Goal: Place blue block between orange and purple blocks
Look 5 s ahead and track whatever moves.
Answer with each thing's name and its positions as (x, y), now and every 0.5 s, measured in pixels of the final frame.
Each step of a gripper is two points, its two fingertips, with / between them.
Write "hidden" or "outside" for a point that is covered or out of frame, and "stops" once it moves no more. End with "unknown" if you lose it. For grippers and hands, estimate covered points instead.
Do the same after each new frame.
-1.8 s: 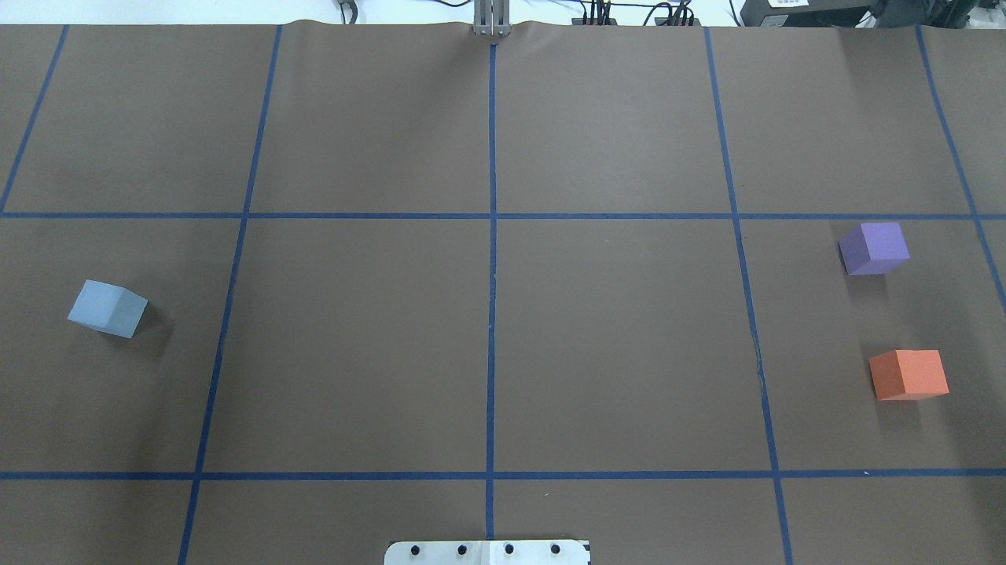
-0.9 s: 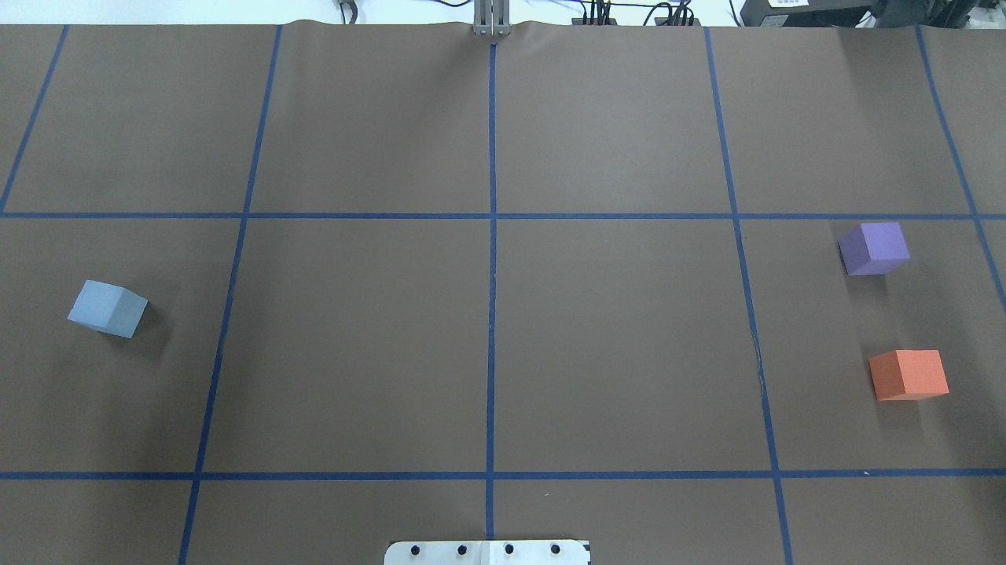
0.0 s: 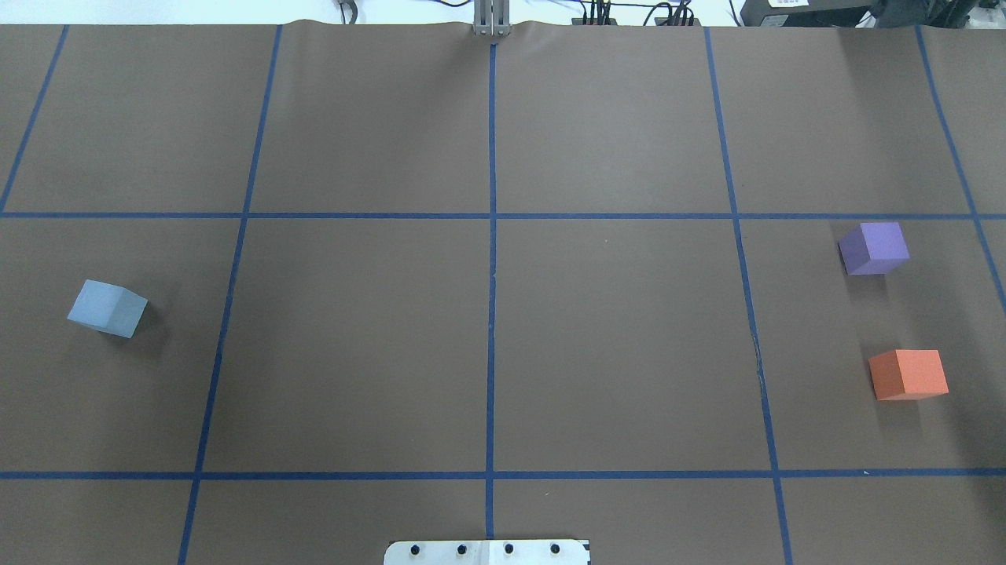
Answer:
light blue block: (108, 309) (108, 309) (108, 309) (108, 309) (114, 309) (153, 291) (231, 283) (336, 302) (441, 320) (492, 331) (494, 333)
robot's left gripper: outside (13, 191)/(65, 212) (74, 256)/(129, 271) (75, 294)/(130, 309) (84, 313)/(130, 328) (116, 306)/(148, 316) (221, 275)/(256, 284) (388, 318)/(422, 323) (467, 341)/(501, 346) (459, 323)/(515, 330) (396, 250)/(459, 259)

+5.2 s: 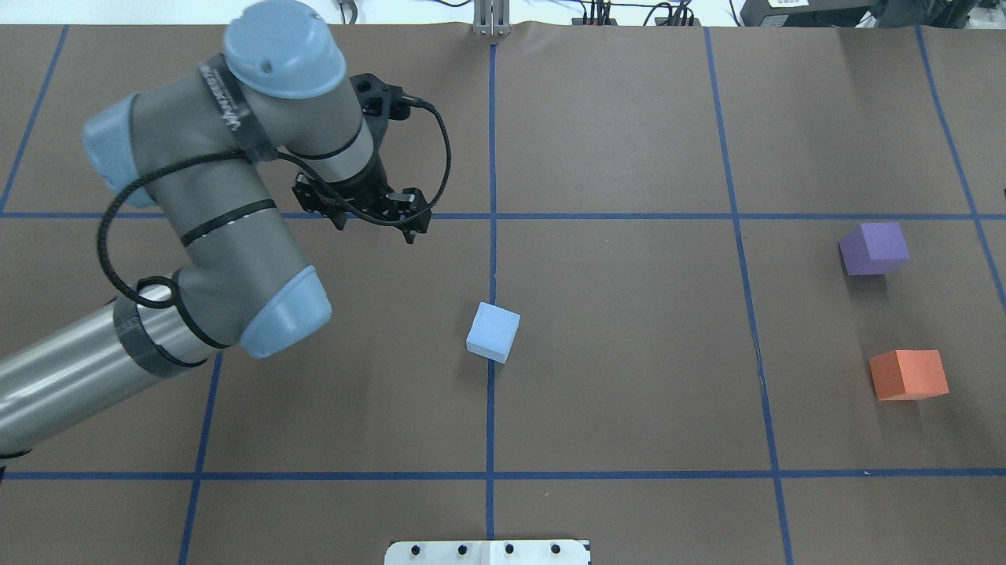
light blue block: (494, 333) (494, 333) (494, 333) (494, 333) (494, 333) (494, 333) (495, 330) (512, 305) (650, 259) (791, 238) (838, 262)
robot's left gripper: (348, 225)/(411, 238) (141, 144)/(201, 174) outside/(14, 163) outside outside stops
robot's right gripper: outside (782, 212)/(843, 222) (572, 281)/(646, 296) (475, 314)/(546, 326) (445, 312)/(508, 323) (457, 320)/(517, 330) (462, 328)/(515, 336) (494, 303)/(531, 307) (626, 253)/(665, 250) (785, 237)/(820, 230) (881, 283)/(914, 276)

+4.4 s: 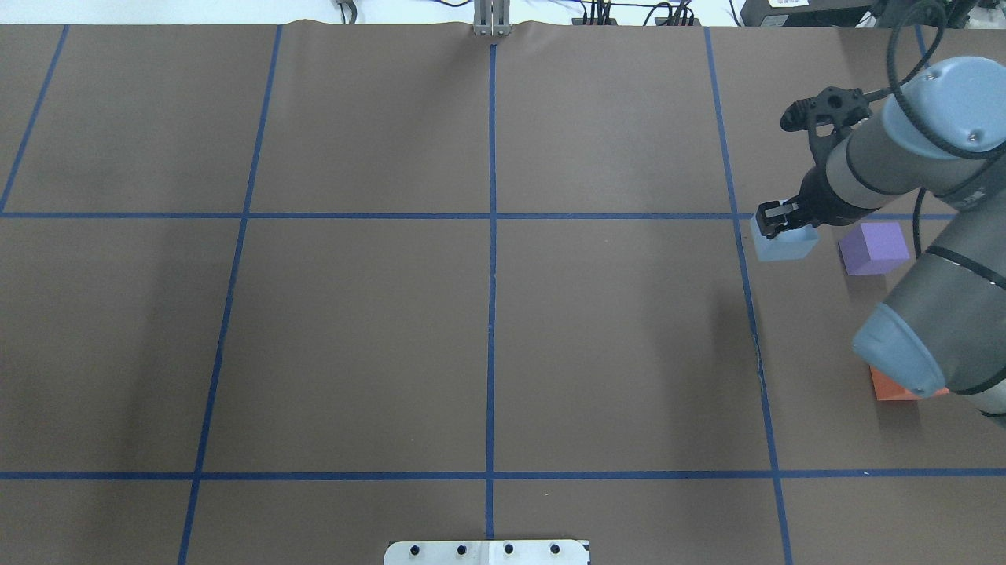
light blue block: (783, 234) (830, 258) (877, 283) (899, 301) (891, 308) stops
robot's right gripper: (758, 235)/(796, 228) (873, 276)/(905, 269) (898, 300)/(931, 295) (885, 297)/(922, 291) (887, 291)/(943, 282) outside outside outside stops

